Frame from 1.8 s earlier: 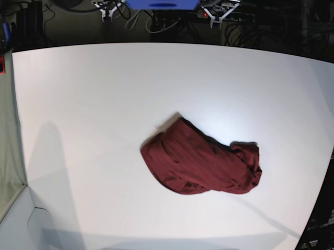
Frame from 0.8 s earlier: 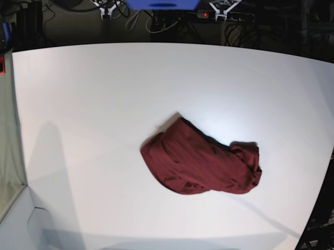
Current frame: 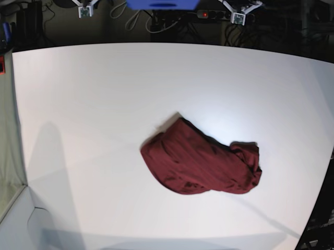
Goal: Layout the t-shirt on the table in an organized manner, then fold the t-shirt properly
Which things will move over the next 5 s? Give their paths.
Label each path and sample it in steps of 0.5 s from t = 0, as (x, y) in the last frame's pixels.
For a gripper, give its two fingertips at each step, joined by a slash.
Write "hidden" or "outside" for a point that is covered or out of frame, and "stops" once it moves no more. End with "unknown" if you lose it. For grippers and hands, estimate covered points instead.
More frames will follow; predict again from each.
dark red t-shirt: (199, 161) (199, 161) (199, 161) (199, 161) (199, 161) (199, 161) (200, 163) (172, 182) (137, 205) (169, 214) (162, 218)
robot's left gripper: (228, 18)/(228, 18) (240, 46)/(240, 46) (250, 58)/(250, 58) (248, 60)/(248, 60) (252, 59)/(237, 58) (255, 60)/(235, 59) (255, 62)/(236, 61) (258, 69)/(238, 68) (260, 74)/(239, 72) (261, 83)/(240, 82) (283, 90)/(263, 90)
robot's right gripper: (96, 8)/(95, 8) (78, 45)/(77, 46) (93, 92)/(92, 93) (166, 158)/(149, 163) (191, 174)/(177, 179) (181, 169)/(168, 174) (178, 175)/(177, 176) outside outside outside outside

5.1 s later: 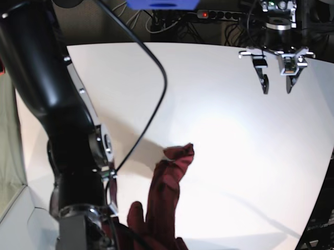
dark red t-shirt: (158, 219) (162, 213) (148, 189) (127, 176) (116, 167) (115, 164) (115, 164) (115, 164) (114, 164) (128, 170) (151, 181)
robot's left gripper: (284, 92)/(263, 92) (284, 95)/(264, 95) (284, 99)/(264, 99) (274, 110)/(253, 110) (261, 125)/(240, 124) (197, 164)/(178, 158) (164, 173)/(148, 165) (160, 170)/(144, 163) (152, 172)/(152, 172) outside outside
robot's right gripper: outside outside outside (54, 227)/(53, 227) (59, 160)/(46, 154) (58, 148)/(41, 141) (57, 139)/(41, 132) (55, 137)/(39, 130) (57, 132)/(40, 125) (58, 129)/(41, 122) (56, 132)/(39, 125)

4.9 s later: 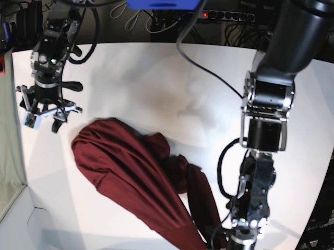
dark red t-shirt: (147, 179) (168, 193) (191, 189) (189, 170) (192, 164) (192, 162) (192, 163) (192, 164) (194, 163) (199, 155) (201, 148)
robot's left gripper: outside outside outside (285, 180)/(284, 180) (276, 126)/(262, 125) (291, 164)/(260, 166) (256, 171)/(232, 173) (243, 164)/(230, 166) (248, 172)/(246, 172) (240, 124)/(239, 124) (236, 109)/(222, 108)
robot's right gripper: (56, 132)/(39, 125) (58, 132)/(41, 125) (58, 133)/(41, 126) (70, 137)/(52, 131) (76, 141)/(58, 135) (76, 140)/(58, 135) (75, 140)/(57, 135) (75, 142)/(57, 136) (74, 153)/(55, 147) (95, 172)/(74, 168) (161, 169)/(141, 174)

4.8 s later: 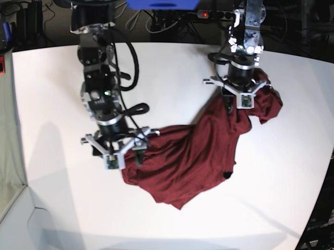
dark red t-shirt: (201, 148) (201, 148) (201, 148) (201, 148) (201, 146) (200, 134) (210, 114) (210, 114) (210, 114) (210, 114) (182, 134)
robot's left gripper: (233, 112)/(226, 111) (241, 120)/(226, 119) (239, 110)/(224, 109) (238, 105)/(224, 104) (248, 115)/(234, 115) (256, 143)/(243, 145) (274, 191)/(260, 193) (266, 134)/(252, 135) (266, 124)/(252, 125) (267, 127)/(252, 128) (269, 142)/(254, 144)
robot's right gripper: (141, 165)/(121, 167) (173, 173)/(154, 179) (192, 187)/(175, 196) (183, 191)/(168, 201) (176, 167)/(162, 176) (186, 133)/(172, 145) (194, 149)/(178, 162) (180, 150)/(165, 161) (181, 143)/(168, 152) (176, 155)/(175, 156) (114, 220)/(113, 220)

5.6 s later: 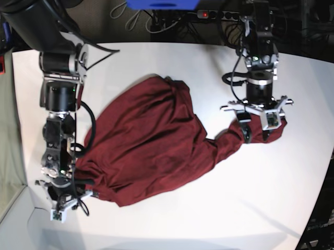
dark red t-shirt: (159, 146) (159, 146) (159, 146) (159, 146) (159, 146) (172, 144) (208, 135) (208, 134) (208, 134) (207, 134) (191, 135)
robot's left gripper: (258, 140)/(243, 142) (220, 118)/(206, 117) (210, 131)/(196, 131) (202, 136)/(201, 136) (225, 136)/(224, 136) (297, 144)/(296, 145) (328, 129)/(327, 129) (316, 103)/(315, 103) (314, 94)/(313, 95) (313, 94)/(313, 95) (305, 114)/(304, 115)
robot's right gripper: (76, 209)/(66, 207) (74, 197)/(55, 194) (74, 176)/(55, 173) (74, 177)/(55, 174) (74, 179)/(55, 176) (75, 179)/(56, 176) (79, 177)/(60, 174) (132, 182)/(113, 185) (150, 182)/(133, 187) (135, 176)/(127, 179) (86, 189)/(85, 189)

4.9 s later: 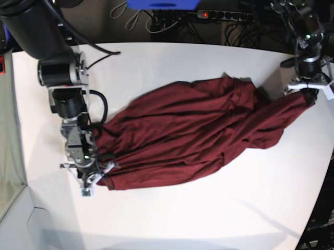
dark red t-shirt: (194, 133) (179, 142) (165, 151) (153, 161) (146, 168) (146, 168) (146, 168) (146, 168) (146, 167) (149, 164) (160, 156)
robot's left gripper: (310, 104)/(309, 104) (294, 179)/(293, 179) (282, 211)/(281, 212) (271, 201)/(262, 207) (243, 166)/(233, 171) (225, 150)/(215, 153) (224, 149)/(213, 153) (219, 150)/(218, 150) (230, 162)/(229, 162) (236, 151)/(235, 151) (282, 132)/(281, 132)
robot's right gripper: (97, 180)/(96, 180) (70, 207)/(69, 206) (53, 217)/(53, 216) (47, 208)/(39, 204) (51, 179)/(41, 175) (55, 166)/(44, 162) (56, 159)/(45, 155) (56, 159)/(46, 155) (56, 160)/(46, 156) (60, 162)/(49, 158) (63, 162)/(52, 158)

